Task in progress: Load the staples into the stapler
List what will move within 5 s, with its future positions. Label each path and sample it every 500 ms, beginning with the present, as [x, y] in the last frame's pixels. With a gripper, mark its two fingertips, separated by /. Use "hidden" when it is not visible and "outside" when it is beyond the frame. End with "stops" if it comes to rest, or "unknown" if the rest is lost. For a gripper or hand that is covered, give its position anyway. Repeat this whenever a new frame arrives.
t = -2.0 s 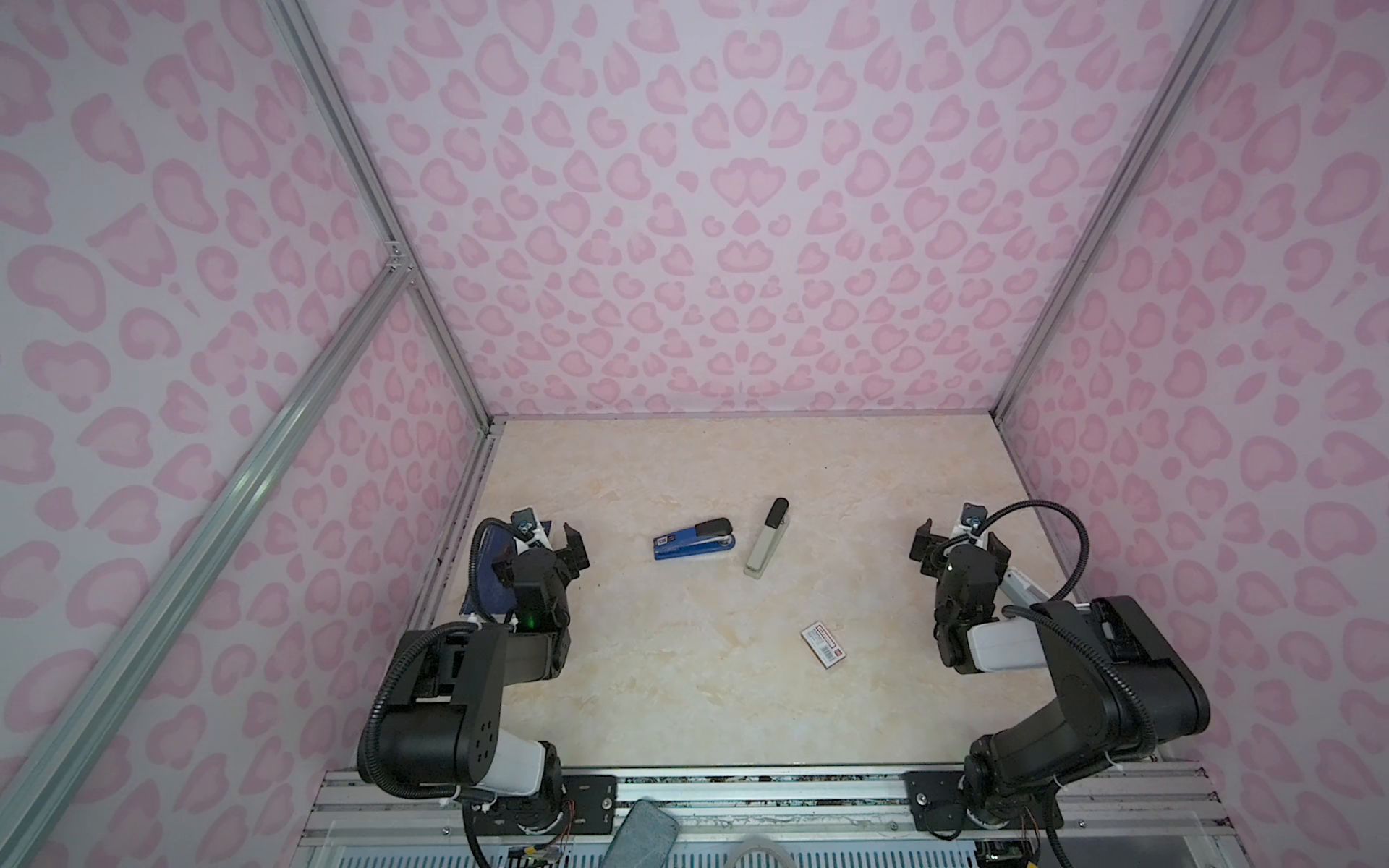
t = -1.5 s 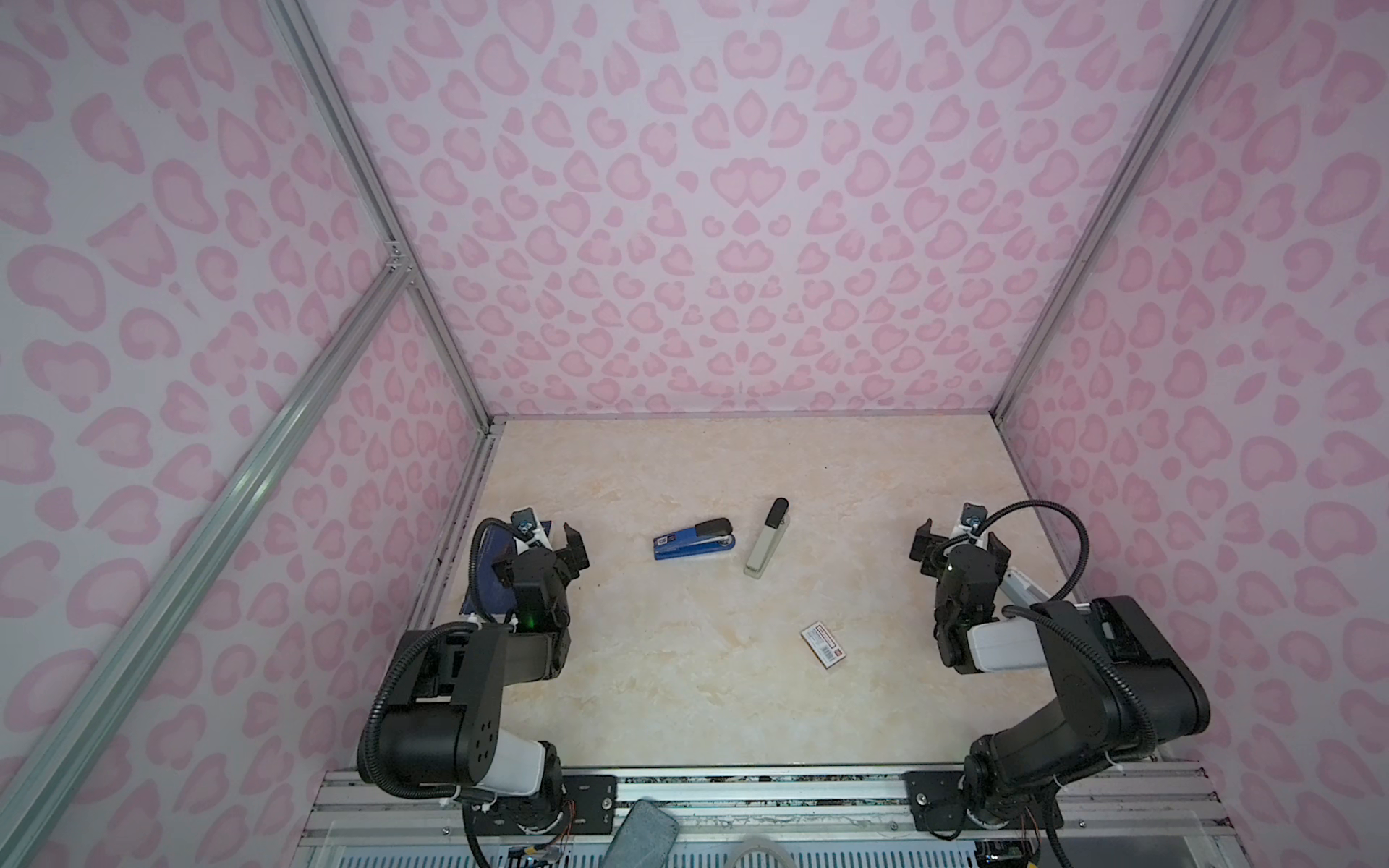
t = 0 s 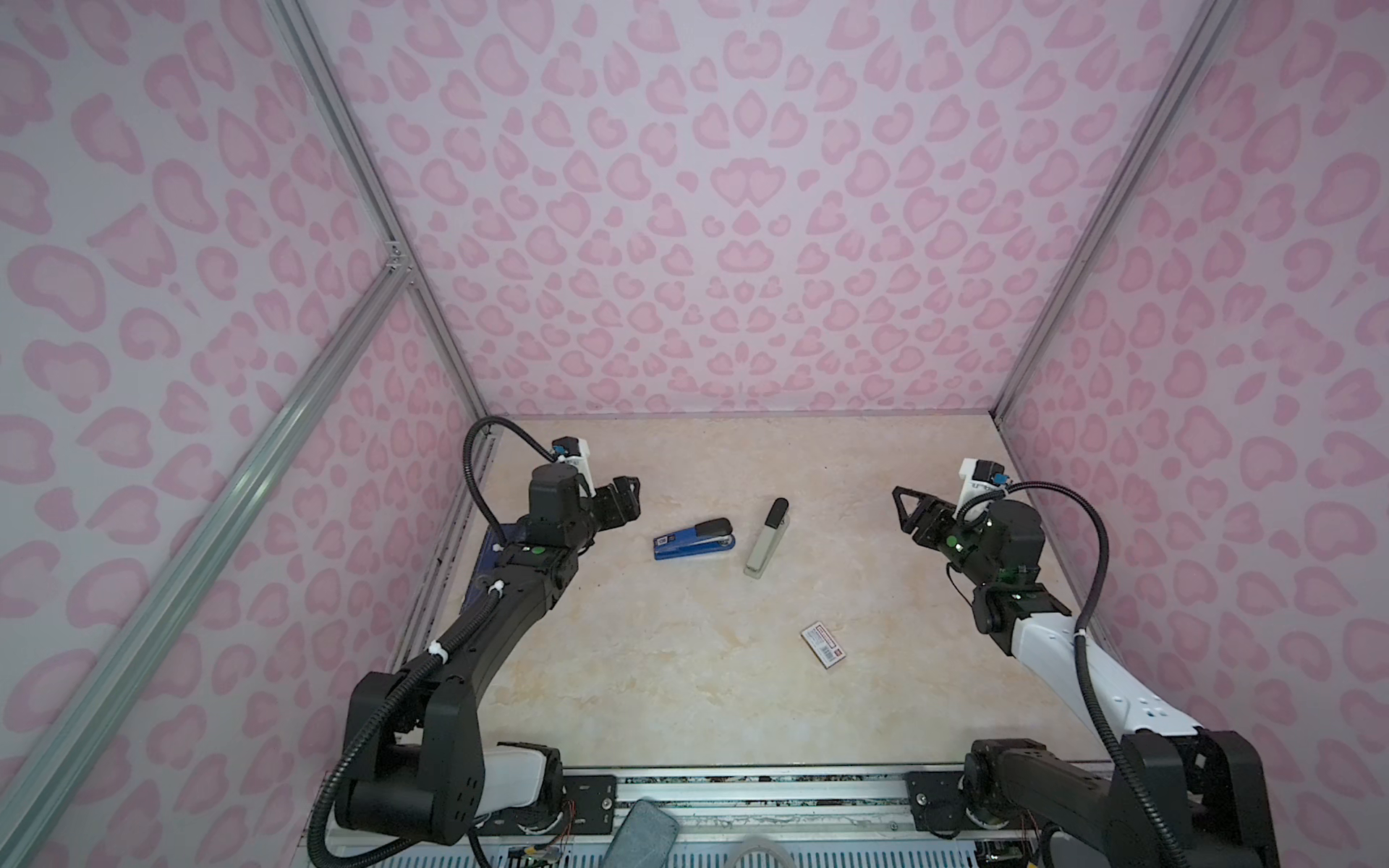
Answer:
grey and black stapler: [766, 536] [766, 536] [766, 536] [766, 536] [776, 544] [784, 551] [788, 551] [793, 551] stops
robot's left gripper: [600, 493]/[639, 483] [719, 501]/[759, 503] [754, 502]/[793, 509] [770, 516]/[791, 522] [784, 523]/[796, 527] [788, 527]/[801, 531] [791, 526]/[804, 529] [798, 526]/[811, 530] [796, 527]/[809, 531] [776, 535]/[790, 539] [762, 559]/[775, 563]
robot's right gripper: [896, 490]/[919, 499] [857, 540]/[880, 548] [855, 558]/[880, 569] [843, 564]/[865, 574] [835, 554]/[847, 564] [818, 537]/[823, 547] [810, 533]/[813, 542] [804, 532]/[806, 539] [811, 533]/[812, 534] [831, 520]/[831, 521] [836, 514]/[836, 516]

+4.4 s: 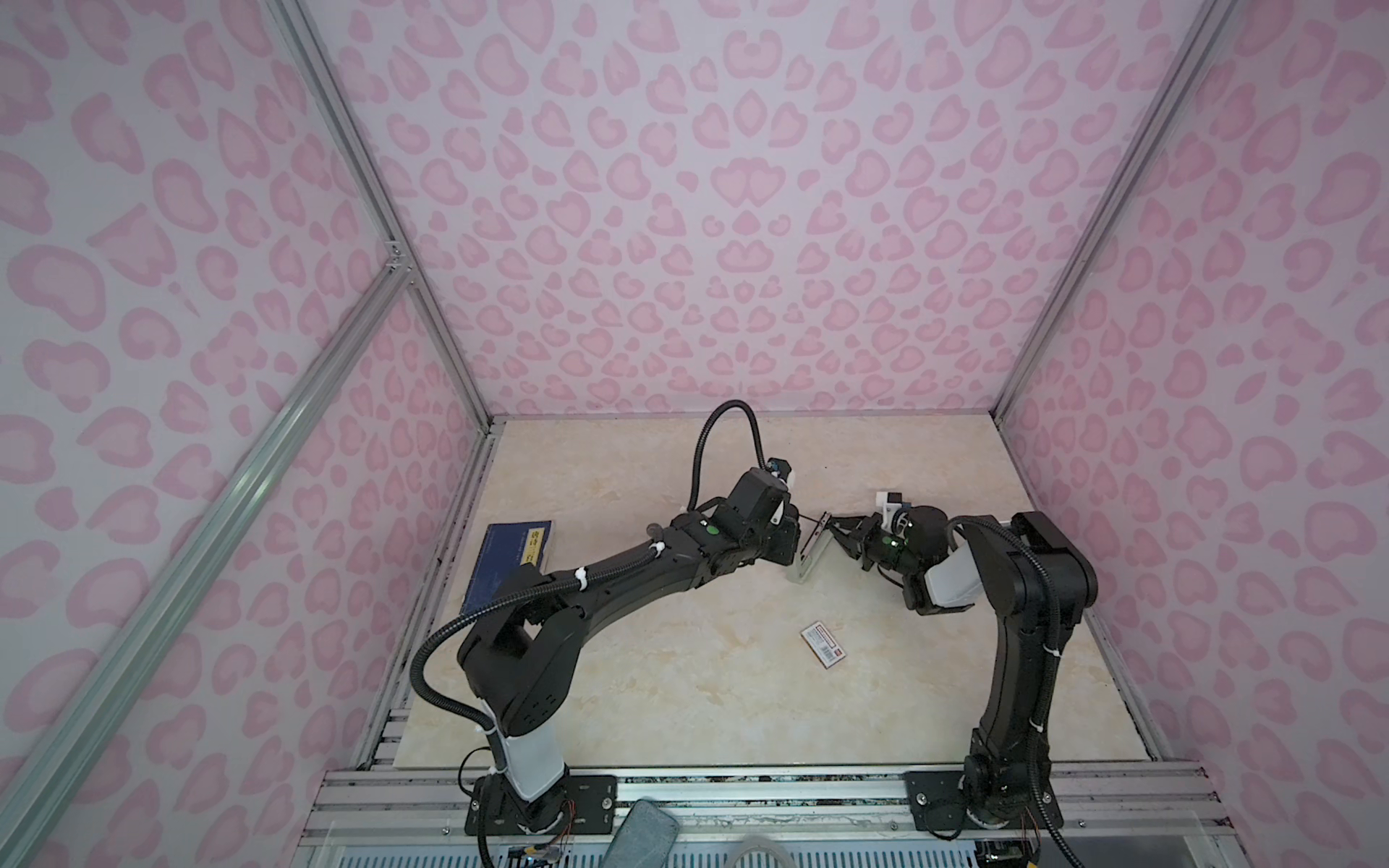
grey and black stapler: [805, 547] [799, 545] [797, 543] [795, 550] [799, 553] [800, 556] [799, 559] [800, 560] [798, 582] [798, 590] [826, 559]
robot's left gripper: [782, 529]/[795, 533] [764, 553]/[777, 558] [757, 588]/[758, 588] [748, 598]/[751, 599] [744, 596]/[748, 598] [728, 592]/[747, 598] [702, 597]/[732, 603] stops
robot's right gripper: [829, 521]/[829, 523] [835, 515]/[835, 517] [848, 507]/[848, 508] [850, 508]/[850, 509] [870, 517]/[876, 531] [830, 509]/[859, 515] [804, 526]/[837, 515] [811, 538]/[841, 530] [794, 585]/[823, 574] [778, 598]/[802, 579] [821, 565]/[834, 559]

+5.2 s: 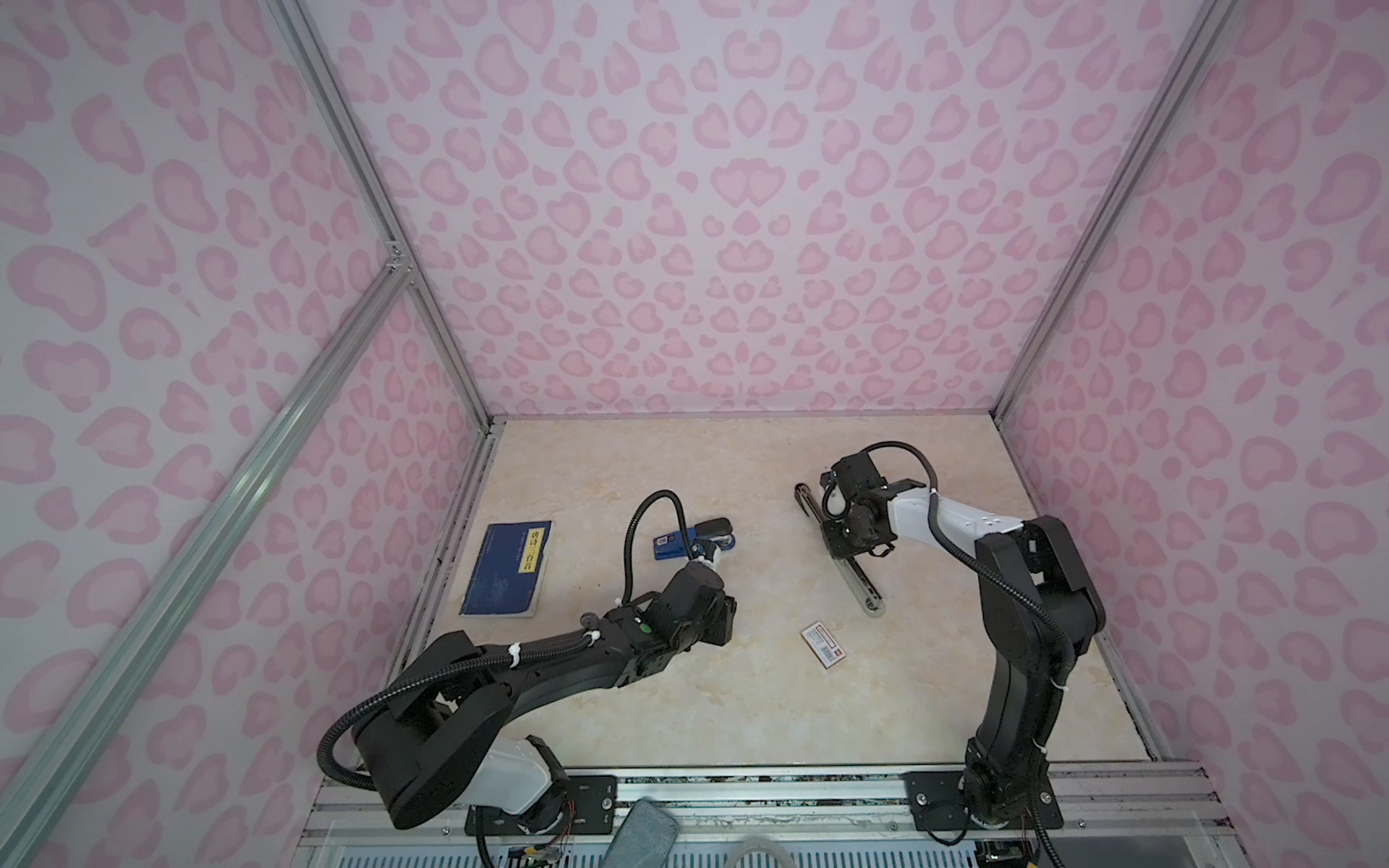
grey and black stapler: [838, 547] [814, 532] stops
blue and black stapler: [694, 540] [694, 540] [694, 540] [694, 540] [694, 540] [694, 540] [694, 540] [694, 540] [696, 546] [701, 564] [701, 568]
robot's left gripper: [706, 601]/[734, 606] [704, 599]/[733, 604] [697, 601]/[726, 606] [677, 579]/[718, 582] [679, 523]/[721, 526] [699, 504]/[737, 510] [714, 517]/[747, 523] [702, 515]/[732, 533] [710, 522]/[730, 540] stops
robot's right gripper: [832, 547]/[841, 544] [807, 527]/[816, 527] [804, 516]/[815, 517] [804, 504]/[829, 508] [794, 549]/[818, 550] [785, 561]/[808, 560] [779, 565]/[801, 565] [774, 571]/[795, 570] [772, 567]/[793, 567] [759, 554]/[776, 556] [741, 538]/[753, 543]

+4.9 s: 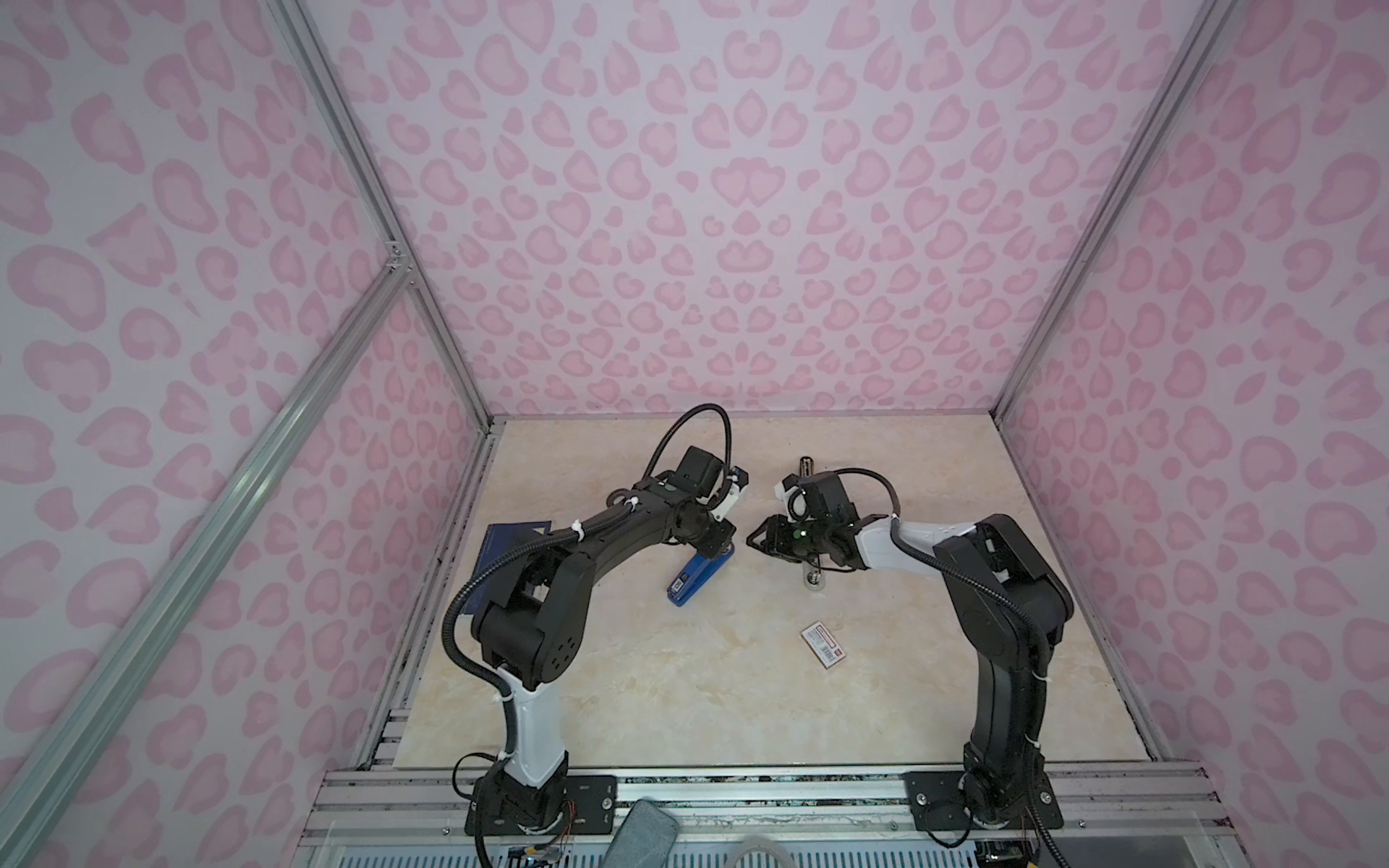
robot's left gripper: [717, 534]/[729, 542] [716, 528]/[728, 536] [717, 525]/[729, 533] [711, 523]/[724, 530] [711, 517]/[724, 523] [697, 522]/[710, 529] [682, 551]/[697, 555] [680, 593]/[694, 598] [668, 606]/[694, 612] [665, 605]/[685, 609] [648, 596]/[679, 603]
robot's right gripper: [748, 540]/[760, 544] [736, 531]/[746, 538] [728, 526]/[735, 532] [723, 529]/[725, 531] [721, 523]/[722, 525] [736, 516]/[737, 517] [753, 502]/[753, 503] [760, 496]/[761, 497] [762, 496]/[762, 497] [766, 491]/[772, 499] [767, 490]/[778, 497]

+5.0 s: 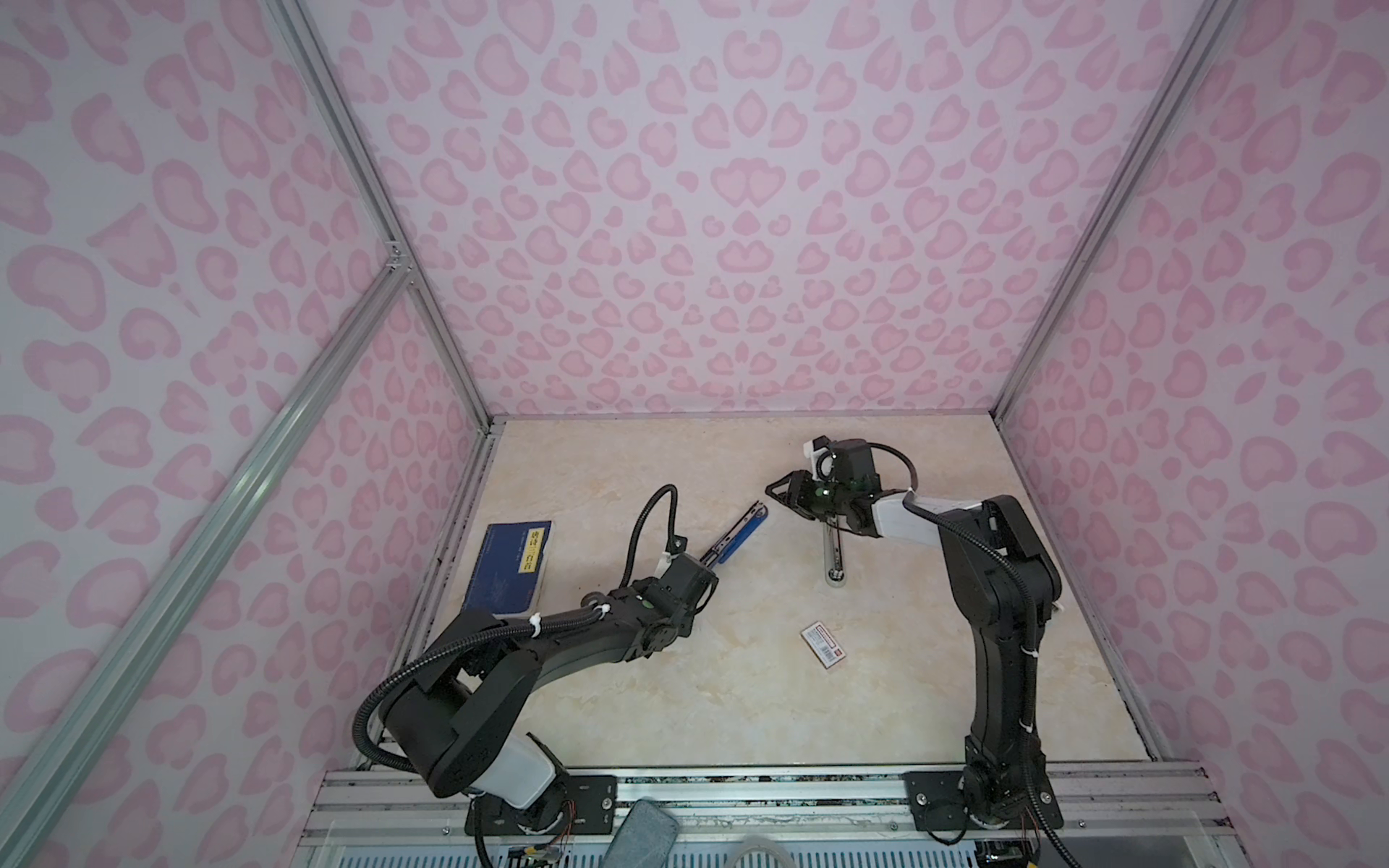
blue and black stapler: [718, 551] [718, 551] [718, 569] [708, 603] [704, 612] [705, 570] [708, 519] stops
robot's left gripper: [645, 594]/[679, 602] [628, 581]/[665, 587] [635, 558]/[673, 563] [664, 592]/[705, 593] [690, 603]/[723, 602] [706, 553]/[719, 554] [704, 508]/[717, 509] [686, 505]/[717, 507] [667, 549]/[699, 549] [659, 558]/[692, 557] [668, 571]/[701, 572]
robot's right gripper: [765, 489]/[776, 496] [737, 497]/[752, 499] [747, 546]/[761, 545] [736, 604]/[749, 601] [784, 589]/[799, 589] [807, 582]/[822, 585] [827, 579]/[844, 583] [806, 614]/[836, 611] [803, 649]/[831, 639] [776, 643]/[794, 630] [753, 624]/[776, 605]

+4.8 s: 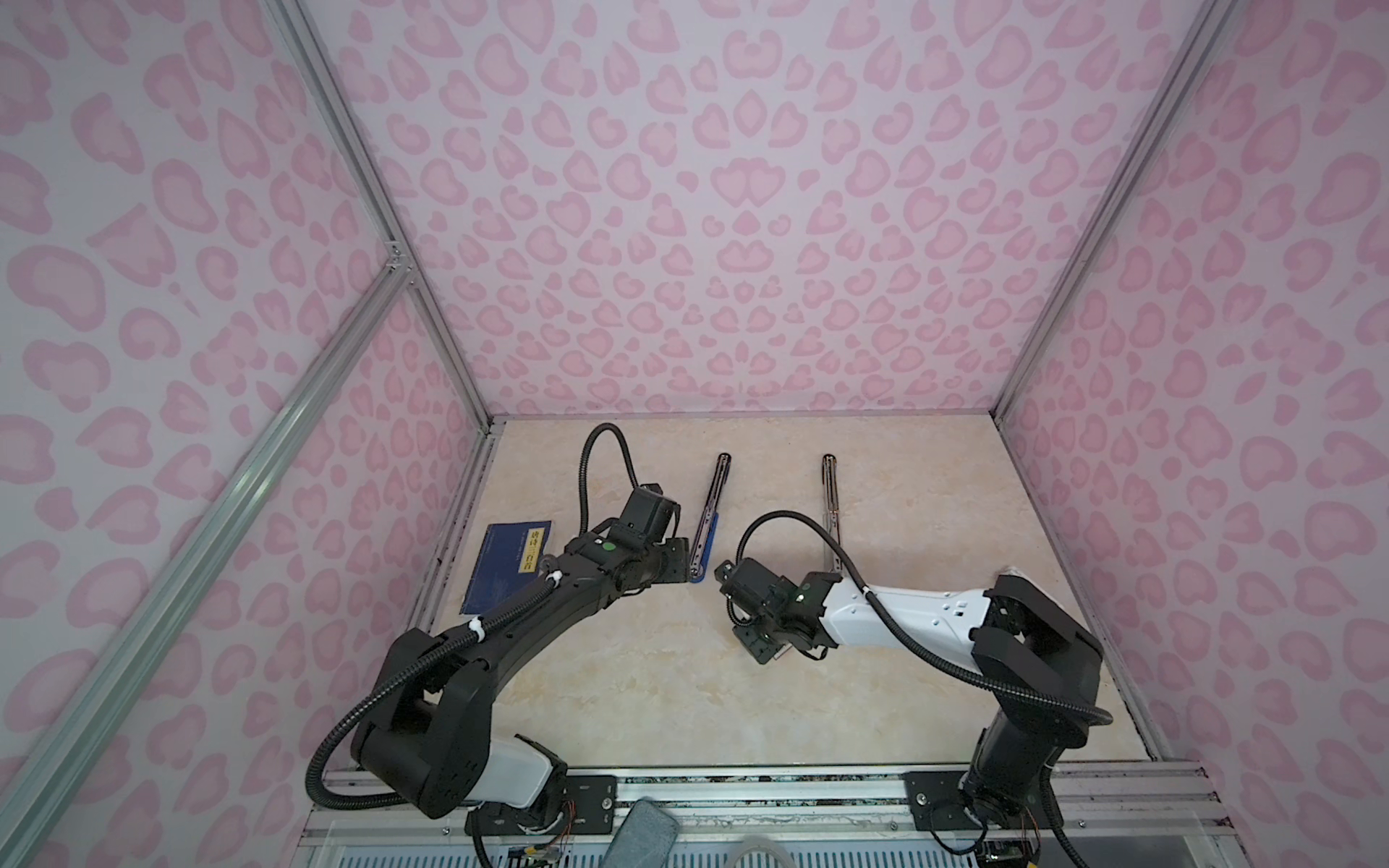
robot's left gripper: [653, 560]/[687, 559] [720, 599]/[751, 606] [739, 616]/[768, 624] [754, 625]/[762, 627] [748, 622]/[748, 623] stops
robot's right gripper: [747, 636]/[766, 617] [808, 631]/[831, 622] [817, 651]/[839, 647] [810, 655]/[831, 652] [802, 648]/[820, 646] [786, 638]/[803, 636] [787, 635]/[798, 633] [806, 640]/[816, 638] [784, 634]/[797, 632] stops

